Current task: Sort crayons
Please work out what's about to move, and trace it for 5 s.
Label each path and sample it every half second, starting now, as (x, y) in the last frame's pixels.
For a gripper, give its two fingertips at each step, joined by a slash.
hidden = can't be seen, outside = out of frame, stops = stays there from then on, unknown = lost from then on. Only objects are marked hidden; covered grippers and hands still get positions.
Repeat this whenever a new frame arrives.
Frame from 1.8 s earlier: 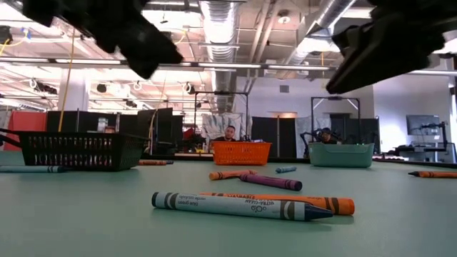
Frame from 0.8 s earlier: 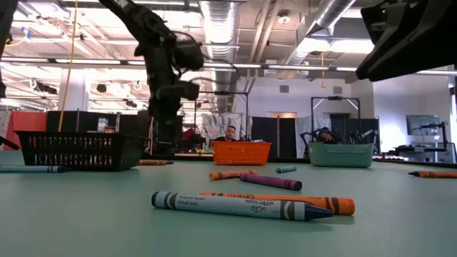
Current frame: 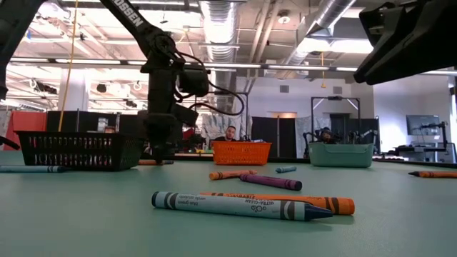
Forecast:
orange crayon: (149, 163) (149, 163) (163, 153) (226, 120) (237, 131) hidden hidden hidden hidden hidden hidden
robot's left gripper: (159, 162)/(159, 163) (147, 170)/(146, 171) (173, 160)/(173, 160) (241, 110)/(241, 110) (246, 135)/(246, 135) (240, 132)/(241, 134) (203, 94)/(205, 93) (241, 53)/(236, 50) (302, 94)/(298, 92) (322, 127)/(320, 126) (269, 152)/(272, 154)
robot's right gripper: (367, 82)/(357, 80) (367, 82)/(357, 80) (367, 82)/(357, 80) (367, 82)/(357, 80) (369, 87)/(359, 85) (370, 91)/(361, 88) (370, 92)/(362, 90) (369, 87)/(360, 86) (360, 90)/(353, 89) (351, 92)/(345, 90) (351, 91)/(344, 90)

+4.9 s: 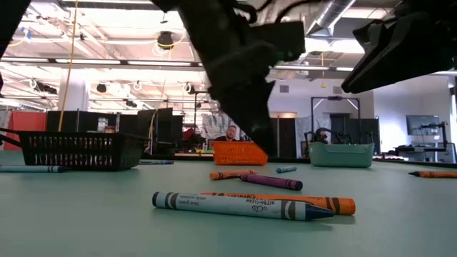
orange crayon: (233, 174) (230, 174) (227, 173) (241, 145) hidden hidden hidden hidden hidden hidden hidden
robot's left gripper: (273, 150)/(275, 152) (241, 176)/(245, 178) (234, 185)/(235, 186) (269, 129)/(269, 129) (246, 129)/(247, 129) (242, 129)/(243, 129) (223, 104)/(225, 104) (164, 61)/(165, 60) (136, 70)/(134, 68) (130, 65)/(125, 62) (126, 80)/(121, 78)
robot's right gripper: (351, 91)/(344, 90) (351, 92)/(345, 91) (351, 91)/(344, 90) (351, 91)/(344, 90) (338, 95)/(333, 94) (324, 100)/(321, 98) (313, 101)/(312, 101) (300, 113)/(299, 112) (286, 115)/(287, 114) (386, 133)/(385, 133) outside

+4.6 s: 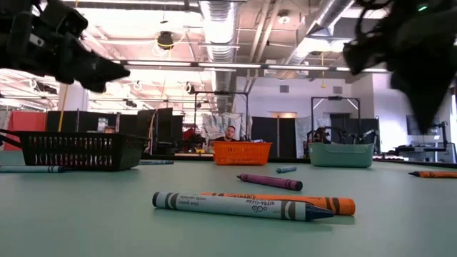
robot's left gripper: (129, 71)/(124, 68) (126, 81)/(121, 78) (126, 81)/(121, 79) (125, 85)/(120, 82) (125, 85)/(120, 84) (125, 94)/(121, 93) stops
robot's right gripper: (423, 134)/(421, 134) outside outside outside outside (453, 156)/(439, 153) (456, 173)/(441, 168) (456, 174)/(441, 169) outside/(448, 167) (452, 173)/(442, 169) (449, 185)/(444, 183)

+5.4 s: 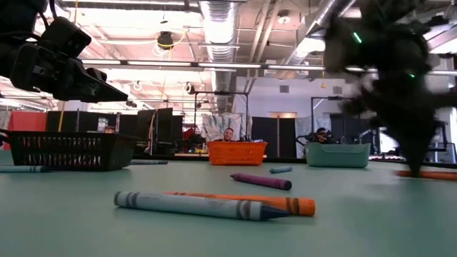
orange crayon: (426, 174) (280, 111) (238, 112) hidden hidden hidden hidden hidden hidden hidden hidden
robot's left gripper: (125, 96)/(121, 95) (125, 97)/(121, 97) (125, 97)/(121, 97) (123, 104)/(119, 104) (120, 104)/(115, 103) (113, 77)/(106, 68) (15, 71)/outside outside (179, 111)/(181, 112) (168, 154)/(170, 154) (163, 158)/(165, 159)
robot's right gripper: (420, 176)/(419, 176) (272, 105)/(272, 105) (224, 108)/(224, 108) (228, 118)/(228, 116) (246, 73)/(246, 75) (293, 43)/(287, 46) (368, 25)/(353, 29) (365, 19)/(353, 23) (354, 37)/(343, 40) (351, 66)/(341, 66) (344, 70)/(336, 70)

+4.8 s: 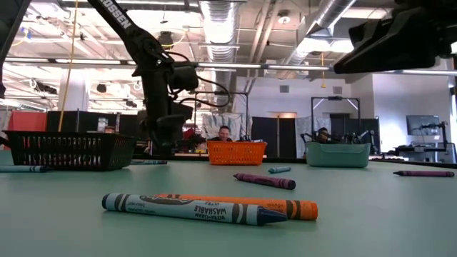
purple crayon: hidden hidden (153, 161) (154, 78) (83, 106) (86, 112) hidden hidden hidden hidden hidden
robot's left gripper: (165, 157)/(167, 157) (159, 164)/(161, 165) (167, 162)/(167, 162) (175, 78)/(175, 78) (109, 102)/(109, 102) (110, 110)/(109, 110) (115, 81)/(110, 75) (9, 100)/outside (7, 156)/outside (26, 163)/(11, 170) (33, 162)/(19, 169)
robot's right gripper: (344, 70)/(336, 70) (344, 70)/(336, 70) (344, 70)/(336, 70) (344, 70)/(336, 70) (341, 58)/(333, 59) (331, 67)/(324, 67) stops

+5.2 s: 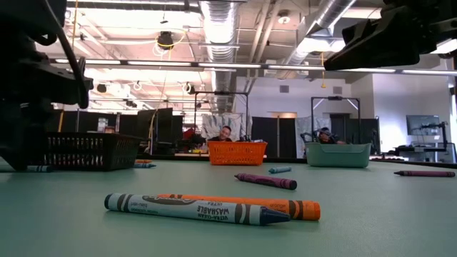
blue-green crayon: (24, 168) (24, 168) (14, 170) (44, 140) (168, 20) hidden hidden hidden (260, 24) (291, 53) (320, 80)
robot's left gripper: (37, 162)/(24, 169) (24, 174)/(10, 180) (11, 176)/(6, 177) (28, 155)/(26, 156) outside outside outside outside outside (240, 35)/(237, 30) (123, 131)/(117, 132)
robot's right gripper: (333, 66)/(325, 67) (333, 66)/(325, 67) (333, 66)/(325, 67) (332, 66)/(325, 66) (312, 36)/(304, 40) (255, 23)/(250, 27) (255, 10)/(243, 21) outside/(242, 11) (247, 7)/(245, 10) (261, 43)/(261, 43) (321, 92)/(321, 92)

